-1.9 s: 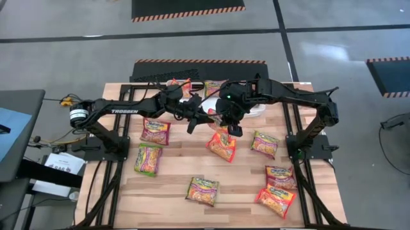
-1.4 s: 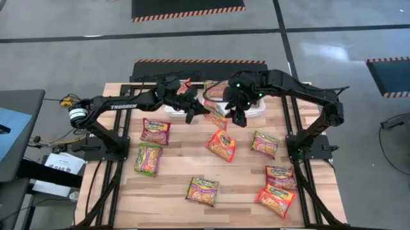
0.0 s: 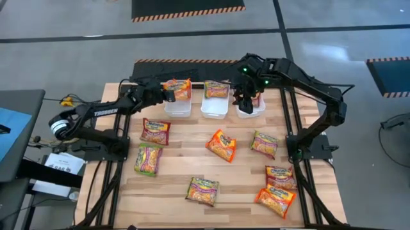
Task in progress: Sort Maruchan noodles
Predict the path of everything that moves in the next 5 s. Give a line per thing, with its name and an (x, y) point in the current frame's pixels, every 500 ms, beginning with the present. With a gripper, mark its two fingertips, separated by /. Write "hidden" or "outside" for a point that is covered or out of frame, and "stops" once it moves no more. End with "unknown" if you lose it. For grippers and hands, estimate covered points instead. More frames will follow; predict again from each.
orange noodle packet: (177, 90) (182, 93) (183, 97) stops
robot's left gripper: (172, 92)/(172, 92) (177, 94)/(177, 94) (176, 95)/(179, 95) (174, 86)/(177, 85) (176, 68)/(176, 68) (186, 71)/(182, 73) (189, 81)/(185, 84) (189, 91)/(184, 93) (190, 89)/(186, 92) (191, 87)/(187, 89) (193, 87)/(189, 89)
robot's right gripper: (232, 105)/(233, 97) (232, 105)/(233, 97) (232, 105)/(233, 97) (235, 107)/(236, 99) (246, 113)/(246, 105) (256, 115)/(257, 109) (265, 129)/(270, 125) (265, 138)/(271, 133) (262, 140)/(268, 135) (261, 143)/(266, 138) (264, 141)/(264, 141)

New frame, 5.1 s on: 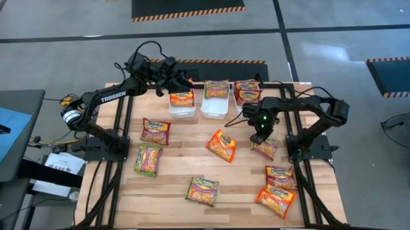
green noodle packet: (265, 147) (255, 131) (235, 110) (216, 92) (217, 92) (219, 94) stops
robot's left gripper: (193, 87)/(189, 89) (192, 84)/(189, 86) (190, 72)/(187, 73) (186, 67)/(183, 69) (182, 66)/(179, 67) (182, 66)/(179, 67) (180, 67)/(177, 68) (171, 68)/(167, 70) (167, 94)/(164, 97) (165, 111)/(161, 114) (165, 116)/(161, 119)
robot's right gripper: (264, 139)/(264, 139) (259, 131)/(259, 131) (238, 102)/(238, 102) (221, 84)/(221, 84) (218, 86)/(218, 86) (218, 89)/(218, 87) (221, 90)/(223, 83) (236, 93)/(239, 86) (251, 112)/(254, 106) (267, 151)/(272, 146) (269, 182)/(273, 173)

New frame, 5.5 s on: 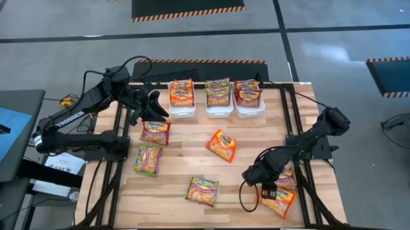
orange noodle packet: (275, 201) (275, 201) (274, 201) (273, 201) (270, 197) (263, 178) (256, 146) (247, 126) (235, 117) (223, 108) (211, 125)
robot's left gripper: (168, 115)/(166, 119) (170, 116)/(167, 120) (170, 117)/(168, 120) (170, 117)/(168, 121) (169, 118)/(167, 122) (169, 118)/(167, 122) (169, 116)/(168, 120) (169, 103)/(170, 107) (167, 93)/(169, 97) (175, 101)/(177, 106) (183, 111)/(184, 117)
robot's right gripper: (270, 190)/(271, 180) (271, 191)/(271, 181) (270, 193)/(270, 184) (271, 192)/(271, 189) (265, 191)/(265, 190) (258, 174)/(258, 174) (251, 144)/(251, 144) (255, 103)/(255, 103) (240, 81)/(240, 81) (229, 97)/(229, 97) (217, 122)/(217, 122)

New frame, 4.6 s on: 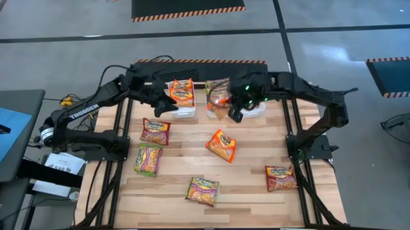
orange noodle packet: (221, 107) (210, 126) (206, 133) (209, 133) (211, 133) (211, 132) (204, 107) (190, 91) (182, 93) (181, 94) (183, 97)
robot's left gripper: (177, 103)/(178, 108) (184, 113)/(184, 119) (193, 122)/(193, 128) (202, 127)/(202, 133) (204, 125)/(204, 130) (204, 127)/(204, 128) (198, 106)/(198, 106) (182, 89)/(183, 89) (172, 95)/(172, 95) (173, 99)/(174, 99) (181, 101)/(182, 102)
robot's right gripper: (225, 103)/(225, 103) (216, 125)/(216, 125) (209, 130)/(209, 130) (208, 126)/(208, 126) (207, 127)/(207, 127) (207, 126)/(208, 122) (215, 103)/(217, 95) (225, 78)/(228, 70) (231, 68)/(234, 61) stops

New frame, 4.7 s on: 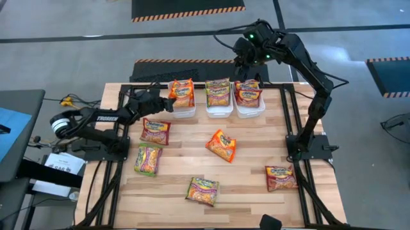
robot's left gripper: (175, 99)/(176, 99) (181, 101)/(184, 101) (178, 99)/(180, 99) (176, 100)/(178, 99) (172, 94)/(173, 94) (178, 95)/(180, 97) (184, 101)/(188, 104) (183, 105)/(187, 109) (181, 98)/(185, 102) (186, 100)/(189, 103) (191, 115)/(194, 120)

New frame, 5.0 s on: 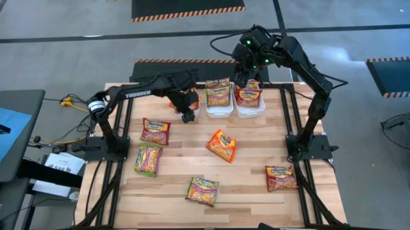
robot's left gripper: (191, 115)/(194, 120) (188, 117)/(191, 121) (182, 116)/(185, 120) (184, 112)/(187, 117) (177, 96)/(180, 101) (165, 86)/(170, 90) (161, 82)/(165, 86) (156, 79)/(161, 84) stops
robot's right gripper: (231, 75)/(234, 68) (231, 75)/(234, 68) (230, 75)/(234, 68) (230, 75)/(234, 68) (222, 80)/(224, 72) (207, 87)/(208, 80) (191, 92)/(192, 86) (187, 98)/(189, 93) (186, 100)/(188, 95) (187, 98)/(189, 95) (186, 98)/(186, 98)

